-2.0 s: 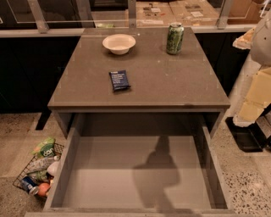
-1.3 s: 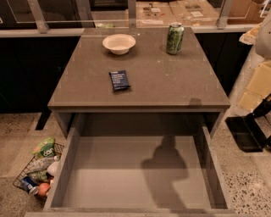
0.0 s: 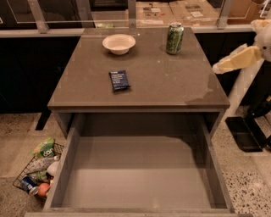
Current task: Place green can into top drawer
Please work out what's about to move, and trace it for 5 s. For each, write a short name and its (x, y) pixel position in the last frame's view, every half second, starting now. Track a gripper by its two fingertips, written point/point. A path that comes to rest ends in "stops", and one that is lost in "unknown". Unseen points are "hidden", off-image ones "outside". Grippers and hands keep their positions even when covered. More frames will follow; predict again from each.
robot gripper with yellow fingers: (214, 69)/(252, 24) (195, 60)/(237, 20) (190, 55)/(235, 18) (184, 54)/(229, 23) (176, 49)/(223, 29) (168, 45)/(216, 35) (163, 44)/(212, 36) (167, 45)/(214, 34) (174, 45)/(219, 31) (168, 43)/(211, 30) (163, 42)/(205, 30)

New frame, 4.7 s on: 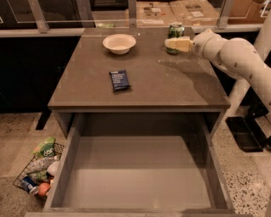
robot gripper with yellow fingers: (166, 43)/(209, 30) (162, 42)/(203, 30) (161, 41)/(199, 31) (164, 39)/(189, 31) (167, 37)/(181, 31) (167, 36)/(179, 31) (165, 36)/(178, 31) (166, 35)/(180, 29) (167, 36)/(182, 28) (166, 38)/(181, 28) (160, 41)/(176, 28)

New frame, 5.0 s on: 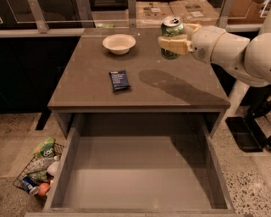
green can: (171, 38) (169, 40) (167, 50) (168, 67) (172, 97) (169, 114) (163, 120) (153, 124) (134, 132) (121, 140) (118, 146)
robot gripper with yellow fingers: (160, 41)/(176, 28) (157, 43)/(173, 30) (156, 54)/(171, 39) (156, 72)/(171, 55) (160, 103)/(173, 86) (157, 120)/(168, 103) (153, 127)/(163, 109) (143, 131)/(152, 113) (125, 140)/(132, 120) (113, 148)/(118, 128) (109, 154)/(114, 134)

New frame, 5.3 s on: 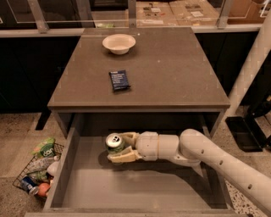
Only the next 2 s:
green can: (116, 149) (115, 152) stops
robot gripper with yellow fingers: (108, 157)/(113, 137) (107, 161)/(111, 141) (107, 164)/(109, 145) (106, 163)/(109, 144) (105, 162)/(109, 143)

